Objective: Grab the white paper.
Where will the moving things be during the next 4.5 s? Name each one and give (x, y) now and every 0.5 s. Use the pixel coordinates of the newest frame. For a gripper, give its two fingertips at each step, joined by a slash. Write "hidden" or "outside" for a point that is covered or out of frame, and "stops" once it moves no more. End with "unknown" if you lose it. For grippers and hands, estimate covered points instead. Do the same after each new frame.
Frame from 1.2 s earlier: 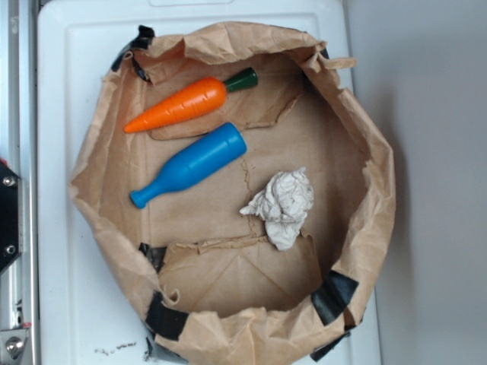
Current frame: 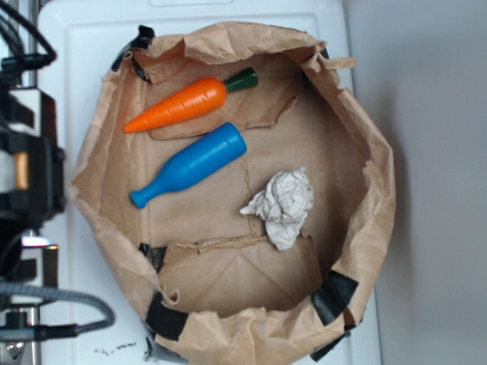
blue plastic bottle: (193, 163) (193, 163) (193, 163) hidden hidden hidden hidden hidden (195, 166) (199, 172)
black robot gripper: (38, 141)/(38, 247) (60, 144)/(60, 247) (82, 148)/(82, 247) (184, 152)/(181, 248) (250, 156)/(247, 247) (263, 161)/(257, 247) (277, 165)/(267, 247) (290, 170)/(278, 247) (292, 188)/(274, 240) (294, 198)/(282, 236)

